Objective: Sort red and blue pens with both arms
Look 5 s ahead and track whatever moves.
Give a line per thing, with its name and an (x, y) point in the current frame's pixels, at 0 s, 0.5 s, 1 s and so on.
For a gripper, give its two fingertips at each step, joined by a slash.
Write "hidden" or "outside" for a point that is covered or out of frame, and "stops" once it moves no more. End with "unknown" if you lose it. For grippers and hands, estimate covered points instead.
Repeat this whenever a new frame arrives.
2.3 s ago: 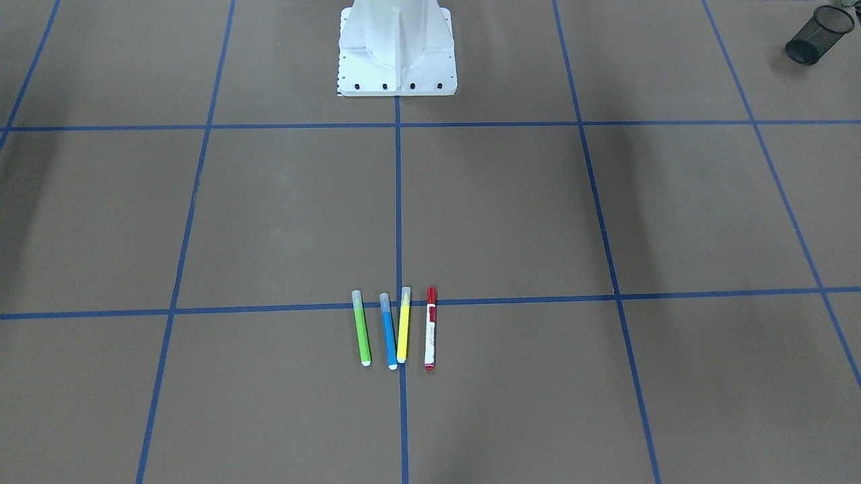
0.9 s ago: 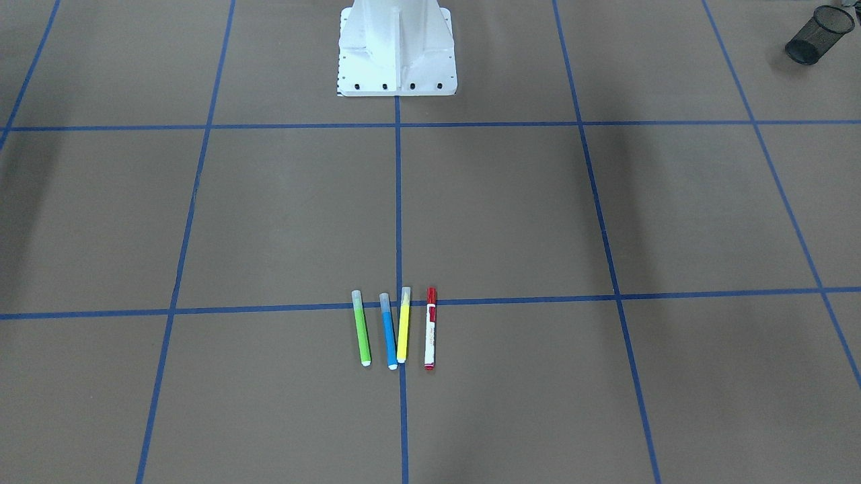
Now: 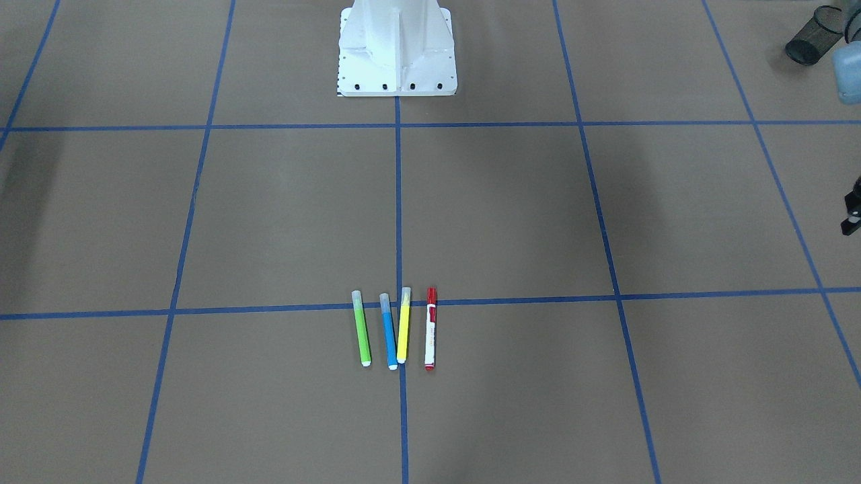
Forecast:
right gripper: outside outside outside (455, 290)/(486, 292) (435, 298)/(464, 300) (422, 302)/(449, 304) (422, 302)/(445, 303) (422, 302)/(441, 303) (425, 302)/(441, 302) (427, 301)/(441, 301) (440, 296)/(452, 296)

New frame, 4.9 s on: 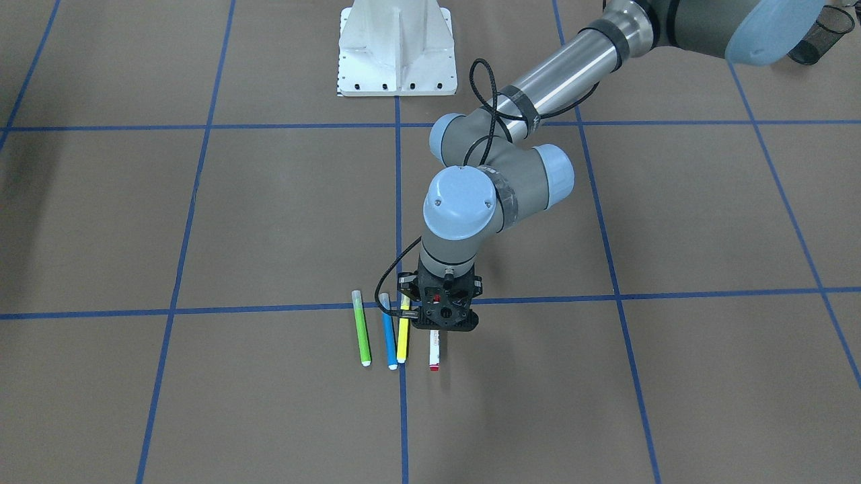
red and white pen: (435, 327) (491, 310) (603, 287) hidden hidden hidden hidden hidden hidden hidden hidden
left gripper: outside outside outside outside outside (114, 258)/(142, 265) (217, 292)/(246, 296) (283, 296)/(312, 298) (349, 300)/(378, 300) (374, 302)/(402, 302) (375, 304)/(400, 304)
right gripper: (429, 300)/(441, 300) (483, 284)/(495, 284) (592, 263)/(604, 263) outside outside outside outside outside outside outside outside

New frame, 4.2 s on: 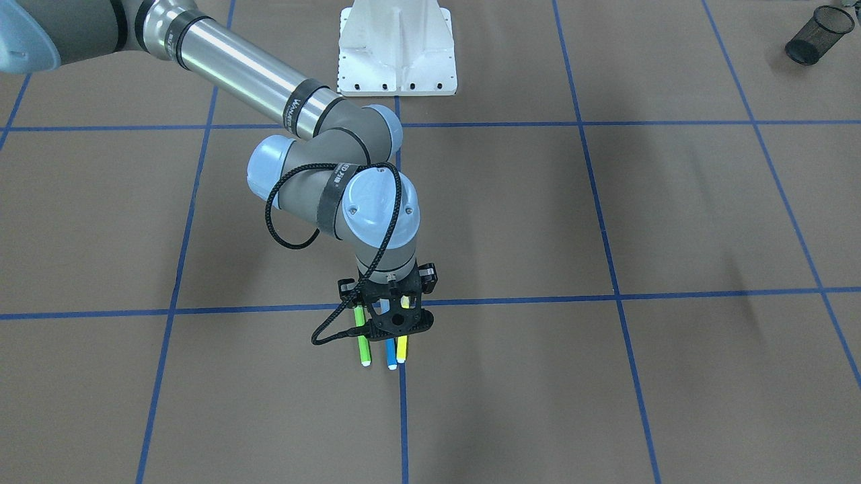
blue pen: (389, 331) (389, 331) (389, 331) (389, 331) (389, 331) (389, 331) (389, 331) (388, 332) (359, 322) (291, 299) (177, 273)
left gripper: (374, 301)/(404, 301) (374, 303)/(401, 303) (375, 304)/(399, 304) (376, 305)/(397, 305) (377, 305)/(396, 305) (377, 305)/(395, 305) (378, 305)/(393, 305) (379, 305)/(391, 305) (352, 294)/(363, 294) (289, 267)/(301, 267) (178, 239)/(190, 240)

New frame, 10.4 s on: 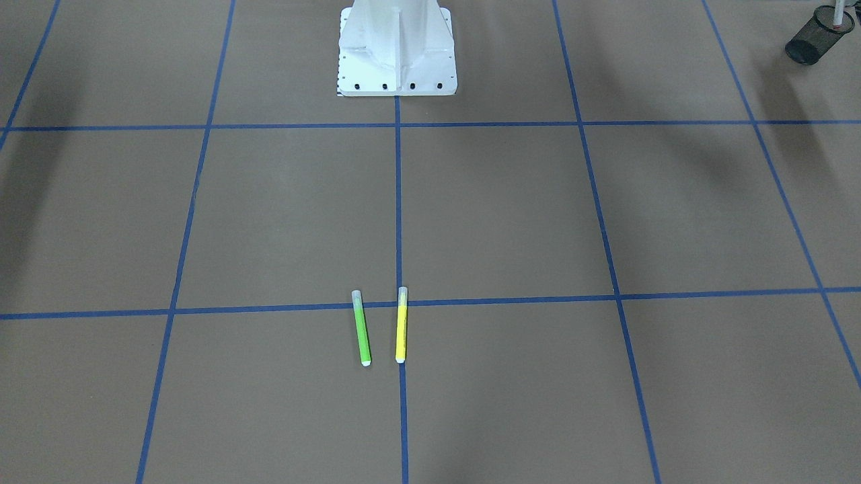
red and white pen: (839, 5) (829, 19) (822, 27) stops

